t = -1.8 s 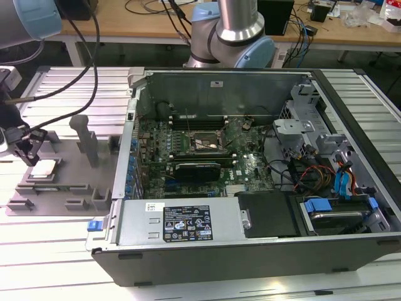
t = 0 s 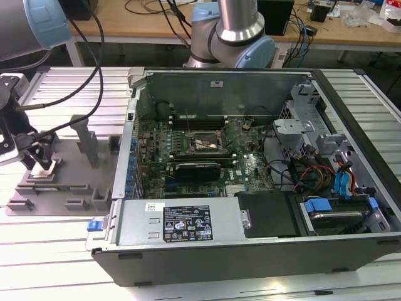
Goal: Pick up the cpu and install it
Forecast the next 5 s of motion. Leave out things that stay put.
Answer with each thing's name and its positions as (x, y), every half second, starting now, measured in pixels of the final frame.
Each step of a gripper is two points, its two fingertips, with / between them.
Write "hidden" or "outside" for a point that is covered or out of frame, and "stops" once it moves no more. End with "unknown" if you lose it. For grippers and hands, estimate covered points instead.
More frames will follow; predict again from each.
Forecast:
gripper: (51, 169)/(39, 169) (57, 168)/(31, 168) (57, 169)/(31, 169) (59, 172)/(34, 171) (60, 172)/(34, 171) (61, 169)/(36, 169) (60, 170)/(35, 170) stops

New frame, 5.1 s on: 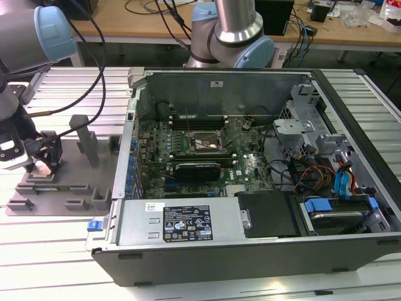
square silver CPU chip: (43, 168) (42, 167) (41, 166) (41, 165) (40, 164) (38, 162) (36, 160) (34, 158) (32, 156) (29, 152) (27, 149)
gripper: (59, 172)/(37, 172) (58, 172)/(38, 172) (57, 171)/(37, 171) (57, 170)/(36, 171) (55, 168)/(35, 168) (54, 165)/(33, 166) (52, 162)/(30, 163) (51, 161)/(29, 161) (49, 159)/(28, 159) (47, 156)/(25, 156) (45, 153)/(23, 153)

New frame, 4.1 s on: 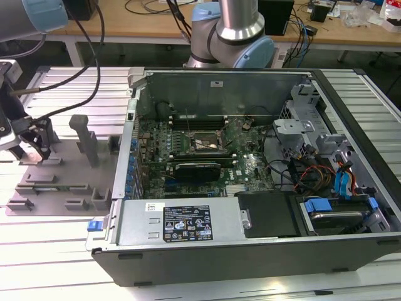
square silver CPU chip: (31, 155) (29, 152) (26, 149) (24, 145) (22, 142) (19, 140) (16, 136) (12, 131) (9, 126) (6, 121) (3, 116)
gripper: (49, 158)/(27, 159) (47, 155)/(25, 155) (45, 152)/(22, 153) (43, 149)/(20, 150) (41, 146)/(18, 147) (39, 143)/(16, 144) (37, 140)/(13, 140) (34, 135)/(10, 136) (31, 130)/(6, 130) (27, 124)/(2, 125) (25, 120)/outside

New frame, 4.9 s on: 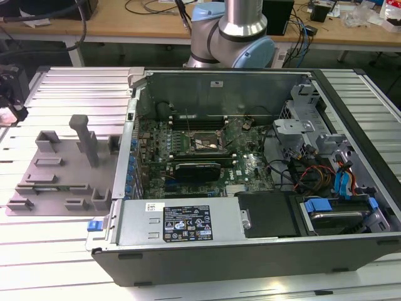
square silver CPU chip: (3, 117) (2, 112) (1, 107) (0, 101) hidden hidden hidden hidden hidden (0, 83) (0, 83)
gripper: (25, 121)/outside (22, 116)/outside (19, 111)/outside (16, 104)/outside (12, 98)/outside (9, 92)/outside (8, 91)/outside (9, 91)/outside (12, 91)/outside (15, 91)/outside (18, 90)/outside

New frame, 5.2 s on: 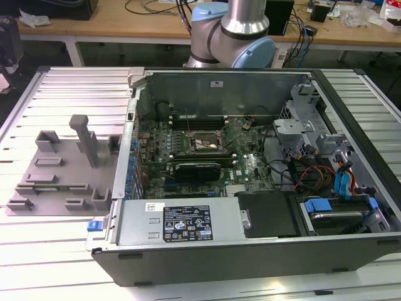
square silver CPU chip: (1, 83) (5, 83) (9, 83) (13, 83) (17, 83) (23, 83) (31, 83) (46, 83) (60, 83) (67, 83) (75, 83)
gripper: (20, 90)/outside (26, 90)/outside (31, 90)/(3, 91) (36, 90)/(7, 91) (41, 90)/(13, 91) (47, 90)/(19, 90) (54, 90)/(26, 90) (73, 90)/(45, 90) (82, 90)/(54, 90) (89, 90)/(62, 90) (96, 89)/(69, 90)

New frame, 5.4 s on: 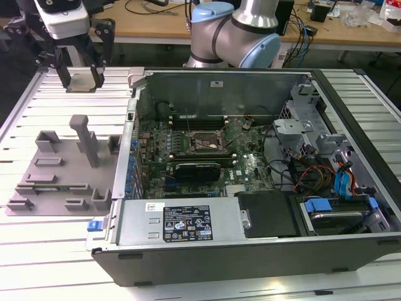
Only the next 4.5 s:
square silver CPU chip: (81, 83) (86, 83) (98, 83) (107, 83) (113, 83) (122, 83) (131, 82) (140, 82) (148, 82) (155, 82)
gripper: (102, 89)/(74, 90) (107, 89)/(80, 90) (120, 89)/(93, 89) (126, 89)/(99, 89) (132, 89)/(105, 89) (140, 89)/(113, 89) (150, 89)/(124, 89) (157, 89)/(130, 89) (164, 89)/(138, 89) (174, 88)/(148, 89)

